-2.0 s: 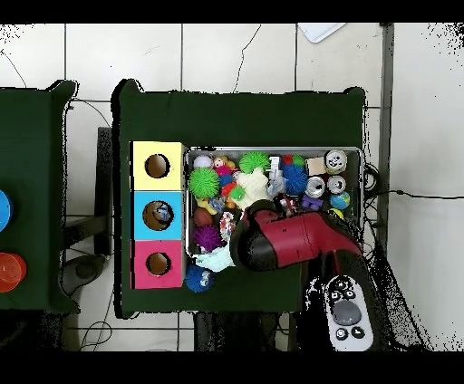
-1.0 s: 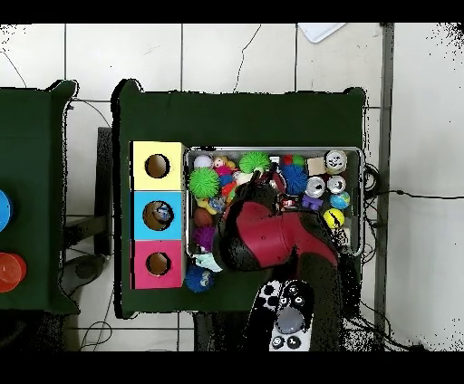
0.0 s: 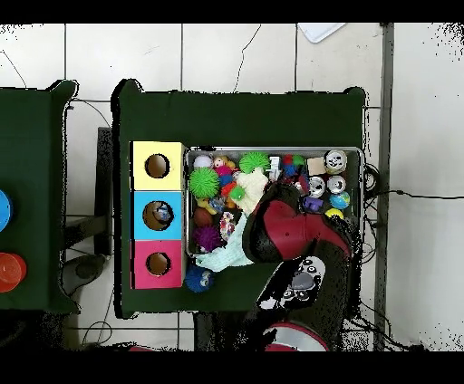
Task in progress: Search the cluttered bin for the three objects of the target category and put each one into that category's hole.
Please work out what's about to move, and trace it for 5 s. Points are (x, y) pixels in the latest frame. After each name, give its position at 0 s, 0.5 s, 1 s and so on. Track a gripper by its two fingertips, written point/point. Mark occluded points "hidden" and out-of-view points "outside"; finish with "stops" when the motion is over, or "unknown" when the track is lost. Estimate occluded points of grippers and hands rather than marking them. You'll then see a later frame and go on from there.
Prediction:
gripper: (290, 173)/(303, 168) (290, 179)/(302, 174) (294, 177)/(307, 173) (299, 173)/(313, 169) (293, 169)/(307, 165) (261, 166)/(274, 161) (255, 172)/(268, 167) (267, 185)/(278, 180) (271, 188)/(283, 184) (276, 189)/(288, 185) (279, 188)/(285, 186)

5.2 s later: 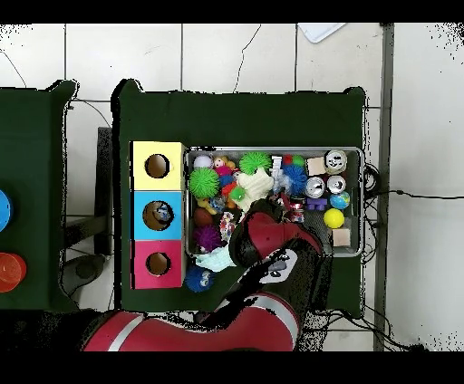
gray toy elephant: (281, 183) (281, 183) (286, 191) (285, 201) (273, 201) (235, 212) (198, 231) (168, 241) (162, 231) (161, 222) (159, 214)
gripper: (279, 188)/(285, 186) (279, 187)/(285, 185) (283, 195)/(290, 193) (281, 203)/(288, 201) (260, 204)/(267, 202) (231, 212)/(238, 211) (191, 236)/(198, 235) (162, 242)/(170, 242) (156, 227)/(163, 228) (154, 218)/(162, 219) (149, 210)/(163, 212)

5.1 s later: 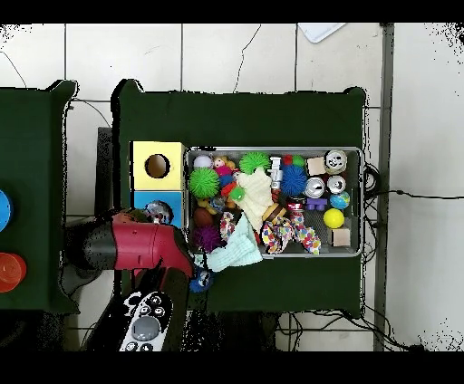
mint green cloth: (233, 248) (233, 248) (233, 248) (233, 248) (233, 248) (232, 248) (228, 248) (223, 246) (218, 245) (216, 242) (218, 241)
gripper: (149, 210)/(163, 212) (149, 210)/(163, 212) (147, 213)/(162, 215) (184, 224)/(199, 228) (266, 235)/(280, 240) (266, 251)/(280, 253) (254, 245)/(267, 245) (241, 243)/(255, 242) (232, 242)/(246, 240) (212, 243)/(225, 241) (203, 237)/(216, 234)

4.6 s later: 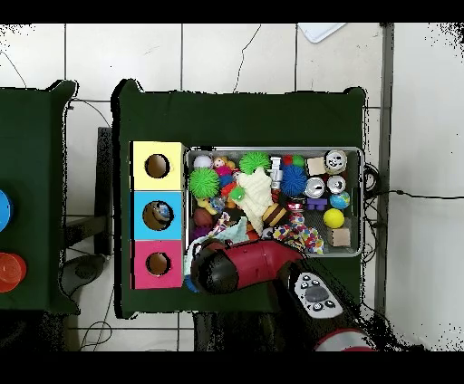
mint green cloth: (216, 242) (218, 241) (225, 236) (239, 230) (262, 225) (298, 226) (302, 224) (289, 224) (279, 227) (279, 228) (283, 229)
cream knitted cloth: (254, 196) (254, 196) (257, 196) (260, 195) (265, 195) (272, 200) (272, 209) (268, 208) stops
polka dot cloth: (298, 237) (301, 236) (308, 232) (313, 229) (320, 227) (327, 229) (330, 228) (329, 229) stops
purple spiky ball: (202, 235) (204, 234) (208, 232) (219, 226) (244, 220) (293, 221) (295, 220) (279, 215) hidden hidden hidden
toy hamburger: (274, 214) (275, 214) (281, 213) (286, 212) (295, 211) (310, 206) hidden (319, 213) stops
small floral cloth: (223, 223) (226, 221) (232, 220) (242, 217) (263, 214) (302, 214) (306, 217) (294, 220) hidden hidden (286, 214)
gripper: (208, 242)/(222, 240) (206, 236)/(219, 234) (227, 230)/(228, 230) (236, 226)/(237, 226) (263, 221)/(264, 221) (318, 223)/(320, 222) (313, 216)/(316, 215) (296, 211)/(309, 205) (269, 203)/(283, 196) (215, 203)/(228, 195) (199, 210)/(212, 203)

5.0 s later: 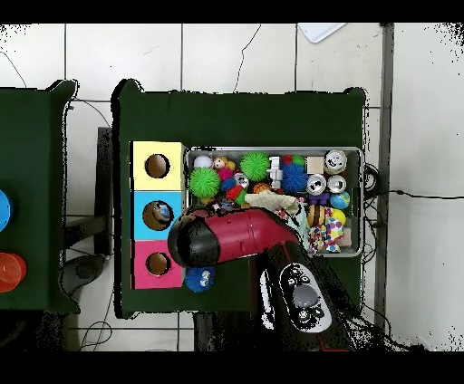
gripper: (199, 210)/(212, 203) (219, 215)/(232, 209) (226, 214)/(239, 209) (227, 204)/(240, 200) (227, 204)/(240, 199) (230, 198)/(243, 193) (228, 190)/(241, 186) (202, 194)/(215, 189) (198, 199)/(210, 195) (212, 205)/(224, 200) (216, 205)/(229, 201)

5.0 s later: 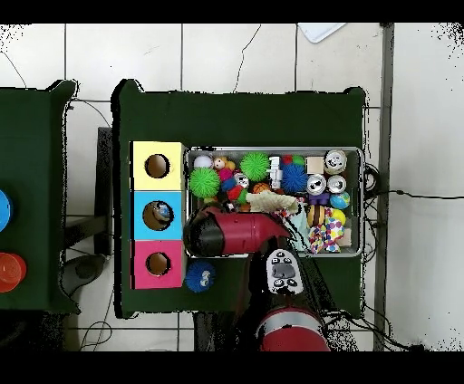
gray toy elephant: (225, 206) hidden hidden hidden (227, 216) (224, 221) (221, 229) (222, 226) (225, 217) (228, 216) (232, 218)
gripper: (216, 205)/(229, 201) (223, 206)/(236, 202) (238, 207)/(251, 203) (245, 198)/(258, 194) (243, 204)/(256, 201) (243, 203)/(256, 201) (240, 217)/(253, 215) (228, 228)/(241, 226) (220, 205)/(234, 206) (226, 205)/(239, 207) (230, 216)/(243, 218)

